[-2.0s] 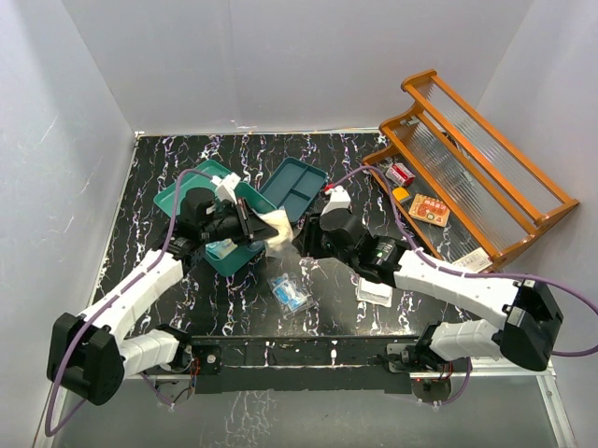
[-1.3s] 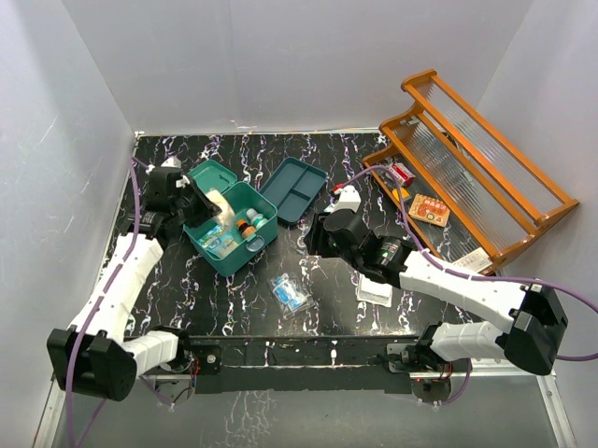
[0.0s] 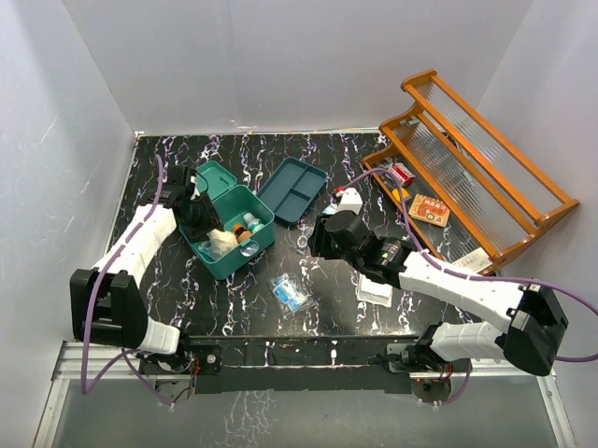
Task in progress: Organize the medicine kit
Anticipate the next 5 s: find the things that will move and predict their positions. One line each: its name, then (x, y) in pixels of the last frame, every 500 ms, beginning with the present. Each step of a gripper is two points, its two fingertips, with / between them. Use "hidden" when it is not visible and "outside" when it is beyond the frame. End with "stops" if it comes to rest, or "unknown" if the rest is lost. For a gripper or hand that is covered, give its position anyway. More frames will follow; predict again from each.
clear bag of blue packets: (291, 294) (291, 294) (291, 294) (291, 294) (291, 294) (291, 294) (290, 293) (291, 290) (299, 279) (298, 258) (285, 235)
robot's left gripper: (208, 238)/(222, 230) (213, 232)/(225, 225) (228, 247)/(235, 244) (223, 245)/(232, 241) (220, 209)/(234, 204) (194, 203)/(216, 198) (175, 204)/(208, 199) (182, 207)/(215, 204) (235, 238)/(256, 236) (250, 244)/(264, 240) (251, 233)/(258, 223)
robot's right gripper: (309, 240)/(323, 240) (309, 241)/(323, 240) (309, 243)/(323, 242) (309, 243)/(323, 242) (300, 259)/(318, 255) (300, 282)/(317, 276) (293, 288)/(305, 283) (294, 284)/(296, 283) (307, 274)/(309, 273) (306, 259)/(308, 259) (290, 232)/(292, 232)

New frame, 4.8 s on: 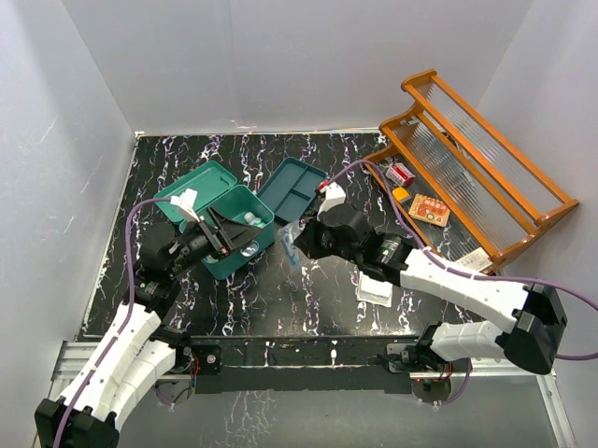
clear bag of blue packets: (291, 243) (273, 225) (258, 226) (258, 222) (260, 222) (257, 221) (236, 219) (229, 227) (232, 219) (221, 232) (214, 242)
robot's left gripper: (251, 237)/(261, 229) (249, 227)/(252, 214) (254, 218)/(251, 208) (253, 212)/(250, 208) (251, 210)/(250, 208) (248, 208)/(248, 208) (221, 214)/(223, 213) (218, 216)/(220, 215) (221, 208)/(223, 207) (212, 220)/(214, 219) (209, 233)/(211, 232)
robot's right gripper: (295, 241)/(297, 241) (274, 215)/(276, 215) (255, 215)/(257, 214) (259, 208)/(261, 208) (269, 206)/(271, 206) (283, 214)/(291, 213) (295, 221)/(309, 221) (299, 236)/(314, 235) (313, 231)/(326, 230) (323, 241)/(335, 238) (325, 240)/(337, 237)

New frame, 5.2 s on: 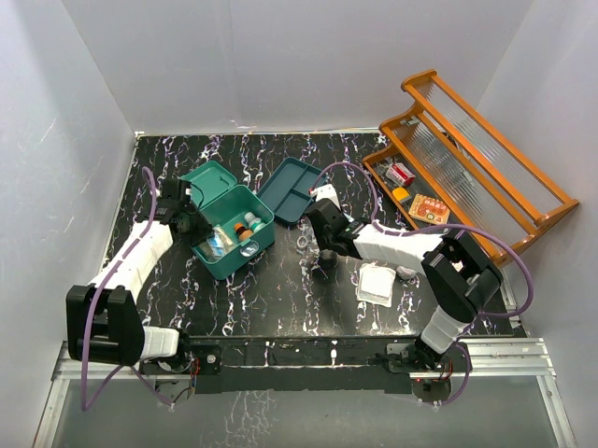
white gauze packet: (376, 285) (376, 285) (376, 285) (376, 285) (376, 285) (376, 285) (374, 285) (367, 280) (341, 254) (317, 229) (311, 226)
robot's left gripper: (205, 238)/(211, 234) (194, 228)/(203, 222) (207, 244)/(212, 240) (207, 241)/(216, 235) (209, 211)/(222, 203) (210, 201)/(229, 198) (210, 209)/(230, 206) (218, 214)/(236, 212) (237, 221)/(249, 213) (281, 232)/(299, 226) (292, 226)/(304, 221)
robot's right gripper: (325, 238)/(336, 234) (323, 239)/(335, 235) (323, 239)/(335, 236) (323, 239)/(335, 236) (341, 232)/(357, 233) (369, 270)/(387, 274) (371, 284)/(386, 289) (368, 280)/(372, 281) (341, 259)/(343, 259) (320, 228)/(323, 228) (312, 224)/(314, 225)

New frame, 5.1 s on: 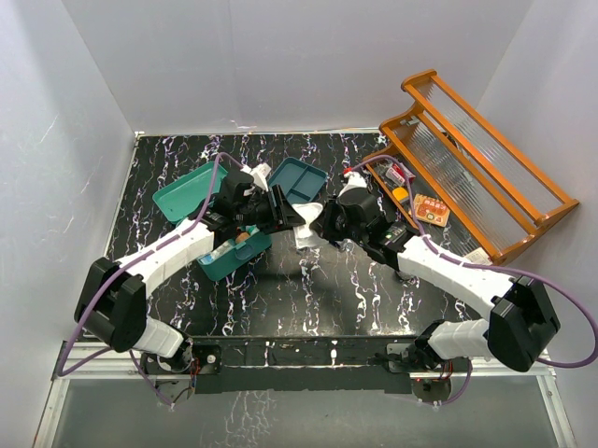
white gauze packet: (309, 225) (304, 223) (274, 212) (236, 204) (220, 216) (216, 231) (215, 238) (217, 240) stops
robot's left gripper: (295, 225)/(304, 221) (299, 223)/(301, 223) (278, 208)/(280, 208) (224, 199)/(226, 198) (216, 214)/(217, 213) (211, 229)/(213, 228) (204, 237)/(207, 235) (187, 231)/(197, 225) (213, 225)/(221, 221) (207, 247)/(216, 243) (203, 250)/(212, 245)
robot's right gripper: (311, 225)/(313, 225) (308, 224)/(316, 225) (315, 226)/(329, 228) (311, 226)/(326, 228) (308, 231)/(322, 232) (305, 233)/(319, 235) stops

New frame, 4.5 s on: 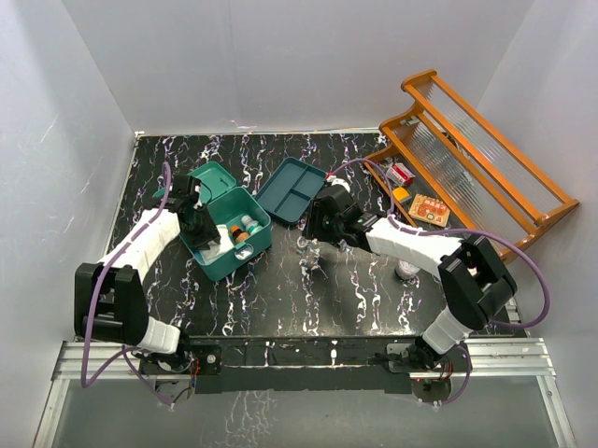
robot's left gripper: (207, 247)/(216, 242) (203, 250)/(212, 245) (203, 251)/(210, 247) (198, 233)/(209, 227) (213, 222)/(222, 218) (217, 231)/(224, 228) (215, 230)/(223, 227) (205, 238)/(211, 236) (195, 249)/(201, 246) (191, 238)/(198, 235) (211, 193)/(225, 187)
robot's right gripper: (304, 233)/(317, 234) (304, 234)/(317, 236) (304, 234)/(317, 235) (311, 228)/(324, 230) (319, 222)/(333, 225) (322, 223)/(336, 226) (328, 225)/(343, 227) (332, 213)/(349, 216) (332, 210)/(349, 213) (336, 210)/(353, 212) (339, 223)/(356, 222)

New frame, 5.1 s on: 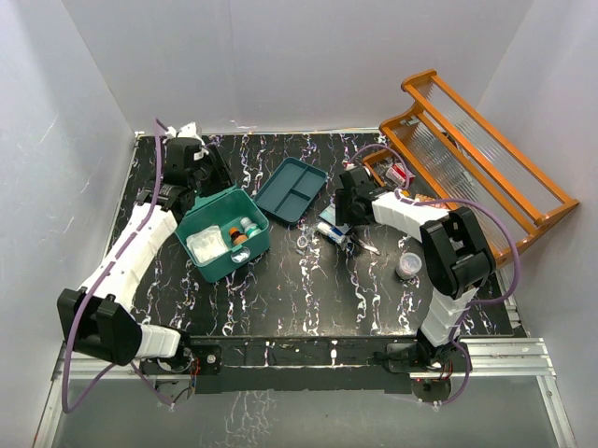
white and blue bandage roll: (332, 233) (332, 233) (329, 237) (319, 206) (299, 165) (279, 141) (275, 149) (261, 167) (243, 189) (231, 208) (227, 217)
robot's left gripper: (220, 181)/(234, 176) (243, 165)/(256, 160) (250, 160)/(266, 156) (248, 157)/(269, 153) (262, 143)/(283, 142) (269, 132)/(282, 132) (275, 140)/(279, 140) (263, 150)/(268, 152) (240, 185)/(245, 188) (237, 199)/(242, 203) (237, 206)/(241, 211)
robot's right gripper: (340, 223)/(357, 223) (329, 228)/(344, 225) (323, 239)/(335, 235) (325, 230)/(331, 227) (293, 159)/(300, 158) (274, 146)/(280, 144) (269, 153)/(278, 150) (286, 168)/(308, 159) (317, 169)/(344, 167) (319, 177)/(345, 177) (317, 188)/(343, 188)

